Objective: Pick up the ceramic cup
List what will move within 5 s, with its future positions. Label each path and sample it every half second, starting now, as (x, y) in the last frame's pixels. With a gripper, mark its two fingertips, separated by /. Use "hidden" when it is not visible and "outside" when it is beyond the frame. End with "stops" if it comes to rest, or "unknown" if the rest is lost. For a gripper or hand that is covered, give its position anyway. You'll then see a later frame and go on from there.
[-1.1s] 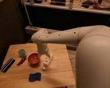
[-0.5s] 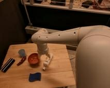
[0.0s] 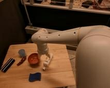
robot's right gripper: (39, 57)/(50, 56) (39, 57)/(50, 56) (39, 57)/(50, 56) (39, 56)/(49, 55) (34, 53)/(43, 49) (26, 51)/(34, 46) (20, 52)/(28, 46) (15, 53)/(23, 47) (13, 58)/(20, 51) (15, 59)/(21, 52) (18, 59)/(24, 53)

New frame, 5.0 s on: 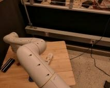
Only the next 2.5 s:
robot's right gripper: (18, 59)/(24, 53) (20, 55)/(21, 54) (22, 49)/(22, 49) (27, 45)/(27, 44) (27, 45)/(28, 45) (27, 46)/(27, 45)

